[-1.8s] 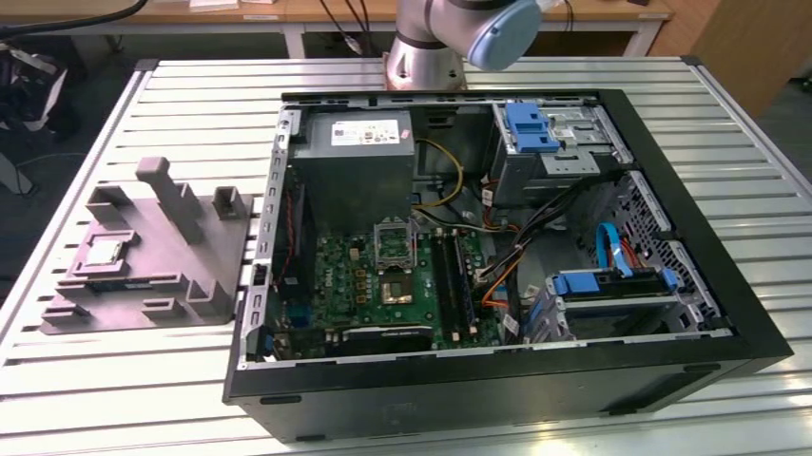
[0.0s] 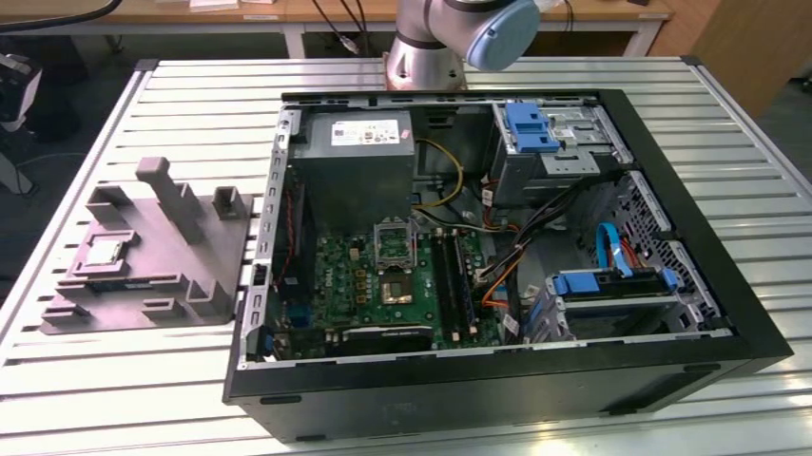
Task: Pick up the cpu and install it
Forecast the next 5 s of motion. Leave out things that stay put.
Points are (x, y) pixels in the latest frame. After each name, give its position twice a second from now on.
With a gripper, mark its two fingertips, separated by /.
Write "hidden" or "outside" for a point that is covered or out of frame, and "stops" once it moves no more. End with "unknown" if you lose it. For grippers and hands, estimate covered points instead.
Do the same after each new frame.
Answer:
gripper: (30, 155)/(29, 155) (30, 155)/(29, 155) (40, 155)/(19, 155) (50, 155)/(6, 153) (55, 156)/(3, 155) (55, 157)/(4, 158) stops

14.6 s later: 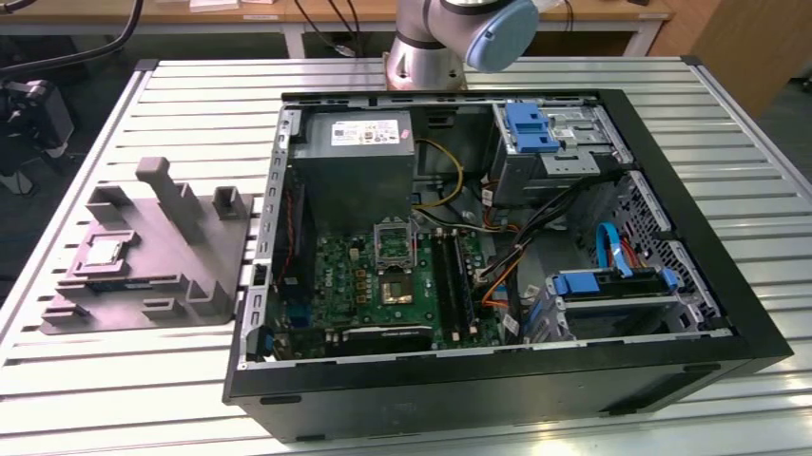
gripper: (71, 178)/(24, 180) (72, 178)/(25, 180) (76, 183)/(29, 184) (76, 184)/(30, 185) (77, 186)/(31, 188) (78, 190)/(31, 192) (78, 190)/(31, 192) (78, 190)/(31, 192) (78, 190)/(31, 193) stops

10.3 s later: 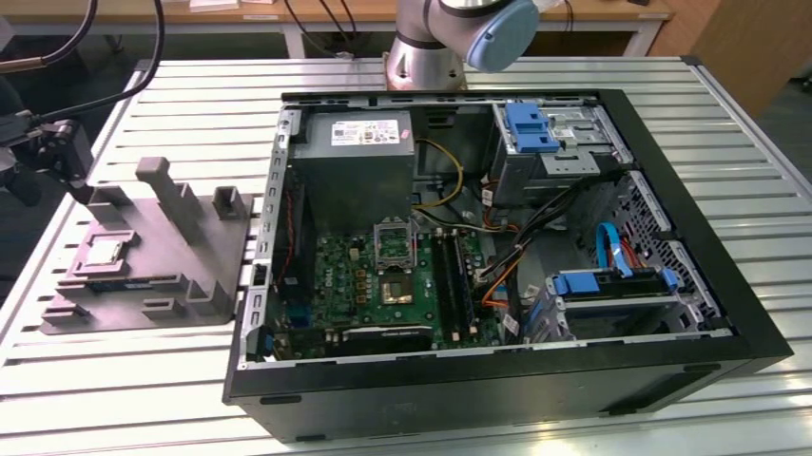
gripper: (92, 206)/(47, 209) (93, 207)/(48, 210) (94, 208)/(49, 212) (95, 210)/(50, 214) (95, 212)/(50, 215) (95, 212)/(50, 216) (96, 213)/(51, 216) (98, 215)/(54, 219) (102, 221)/(58, 224) (103, 224)/(60, 227) (106, 229)/(64, 232)

